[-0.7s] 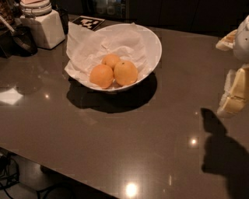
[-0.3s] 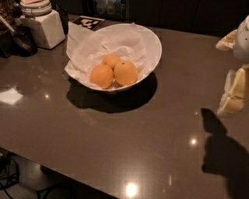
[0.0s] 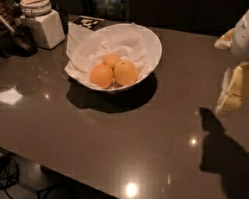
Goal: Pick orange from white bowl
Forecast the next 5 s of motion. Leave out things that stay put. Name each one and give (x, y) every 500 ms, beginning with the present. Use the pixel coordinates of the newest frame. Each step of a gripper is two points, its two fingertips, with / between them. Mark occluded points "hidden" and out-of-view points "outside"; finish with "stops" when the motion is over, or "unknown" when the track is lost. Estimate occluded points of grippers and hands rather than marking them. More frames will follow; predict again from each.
robot gripper: (221, 113)/(216, 45) (208, 109)/(203, 49) (201, 106)/(197, 48) (182, 96)/(183, 42) (165, 85)/(170, 37) (151, 82)/(156, 37) (139, 79)/(145, 38) (131, 76)/(136, 38) (125, 74)/(130, 39) (123, 74)/(128, 42) (121, 75)/(126, 44)

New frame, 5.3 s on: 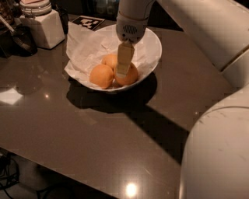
orange: (126, 73) (126, 73) (126, 73) (126, 73) (125, 73) (125, 72) (125, 72) (128, 69) (129, 64) (131, 60) (136, 60)
robot gripper: (121, 76)/(126, 46) (121, 77)/(126, 48) (121, 79)/(126, 51) (122, 81)/(128, 54) (123, 81)/(128, 57) (123, 81)/(128, 60) (123, 81)/(128, 63) (127, 80)/(131, 60) (128, 77)/(132, 55) (131, 75)/(133, 49) (138, 78)/(134, 46)

